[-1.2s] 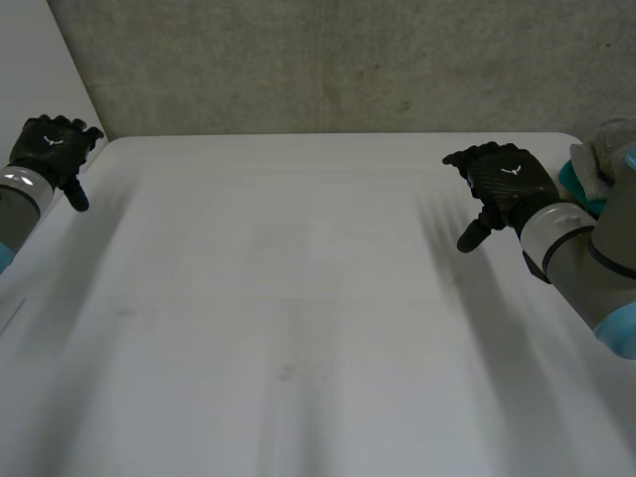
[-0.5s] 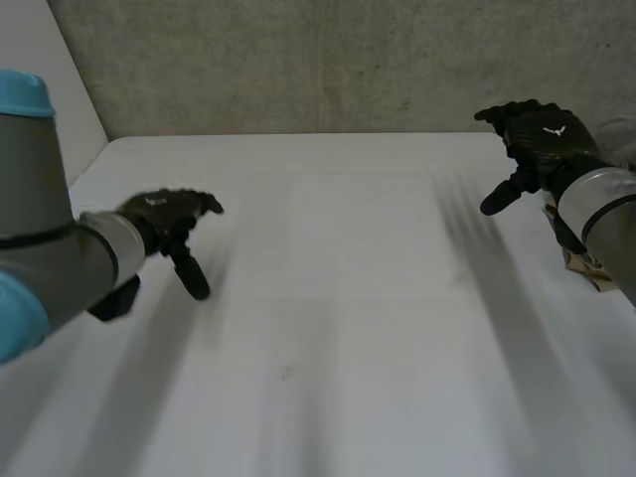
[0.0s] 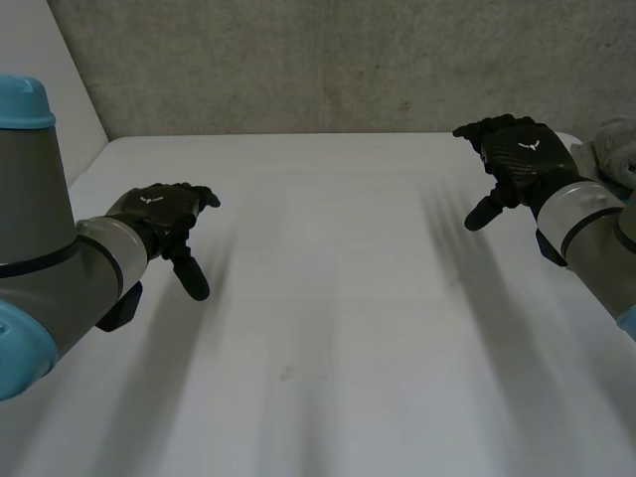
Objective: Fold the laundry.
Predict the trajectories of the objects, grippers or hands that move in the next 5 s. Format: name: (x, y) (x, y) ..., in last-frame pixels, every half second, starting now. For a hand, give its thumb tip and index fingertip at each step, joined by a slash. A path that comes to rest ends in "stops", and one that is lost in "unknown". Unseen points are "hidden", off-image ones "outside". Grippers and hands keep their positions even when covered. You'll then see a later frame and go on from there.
left black robot hand: (202, 296)/(218, 205) (200, 240)/(213, 139) (197, 185)/(206, 76) (183, 196)/(192, 83) (169, 230)/(184, 113) (174, 229)/(188, 114) (176, 229)/(190, 115) stops
right black robot hand: (469, 227)/(455, 133) (464, 231)/(448, 138) (463, 228)/(445, 134) (477, 203)/(462, 100) (491, 187)/(478, 71) (480, 192)/(470, 80) (476, 196)/(465, 85) (475, 195)/(465, 85) (475, 195)/(464, 84) (474, 196)/(463, 85) (472, 198)/(460, 89)

